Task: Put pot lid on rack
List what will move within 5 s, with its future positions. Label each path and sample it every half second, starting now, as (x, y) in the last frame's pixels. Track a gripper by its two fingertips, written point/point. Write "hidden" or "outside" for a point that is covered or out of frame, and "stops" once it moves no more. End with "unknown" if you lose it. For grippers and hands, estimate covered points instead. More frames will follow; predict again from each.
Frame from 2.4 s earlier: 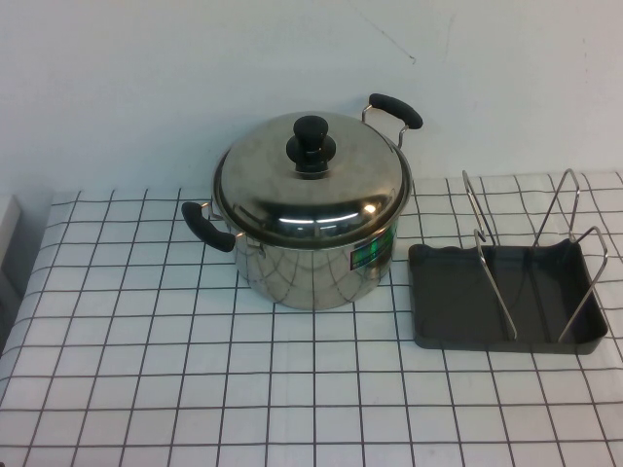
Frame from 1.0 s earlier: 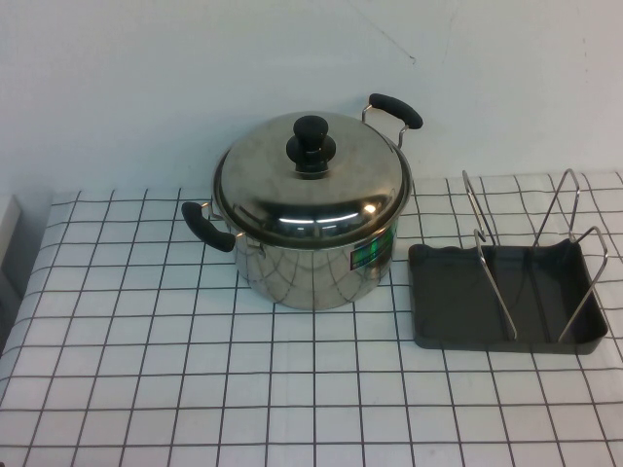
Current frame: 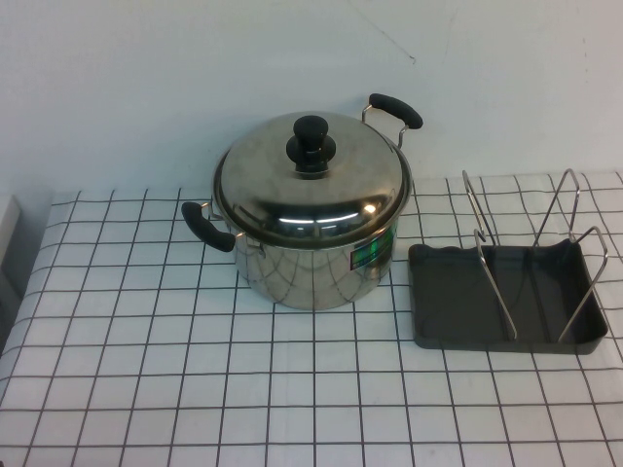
robot's left gripper: outside outside outside outside outside outside (128, 99)/(128, 99) (267, 111)/(267, 111) (297, 121)/(349, 141) (298, 135)/(346, 147) (303, 125)/(343, 134)

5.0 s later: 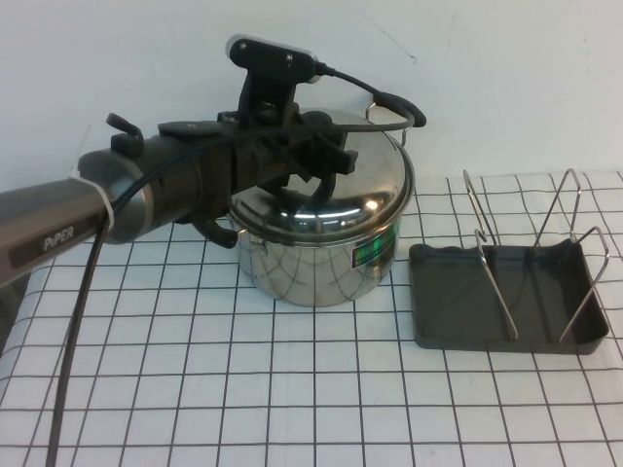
steel pot lid with black knob: (316, 175) (337, 83) (482, 88) (544, 150) (571, 178) (573, 182) (584, 197) (601, 225) (601, 194) (557, 122) (502, 134)
robot's left gripper: (303, 125)/(343, 134) (296, 3)/(332, 9) outside (612, 14)/outside (602, 6)/outside (605, 6)/outside (621, 46)/outside (621, 71)/outside outside (218, 179)/(218, 180) (165, 324)/(166, 325)
robot's right gripper: outside outside outside outside outside outside outside outside outside (569, 87)/(572, 86) (489, 132)/(492, 131)

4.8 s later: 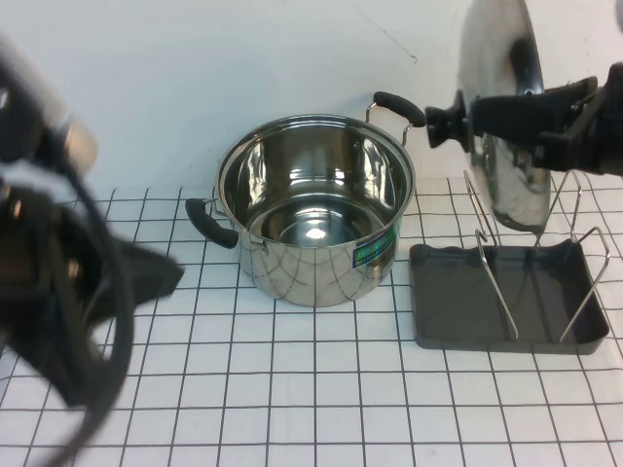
steel pot lid with black knob: (501, 115) (503, 163) (506, 193) (510, 210) (515, 221) (519, 221) stops
robot's left gripper: (179, 275)/(179, 276) (167, 328)/(167, 328) (170, 308)/(171, 309) (171, 315)/(171, 315) (172, 334)/(172, 334) (172, 347)/(172, 347) (172, 351)/(172, 352) (166, 352)/(166, 352) (51, 219)/(51, 220) outside outside
robot's right gripper: (490, 120)/(493, 119) (472, 167)/(475, 166) (478, 204)/(482, 203) (479, 209)/(485, 208) (466, 221)/(497, 217) (515, 225)/(540, 228) (579, 205)/(589, 215) outside outside outside outside

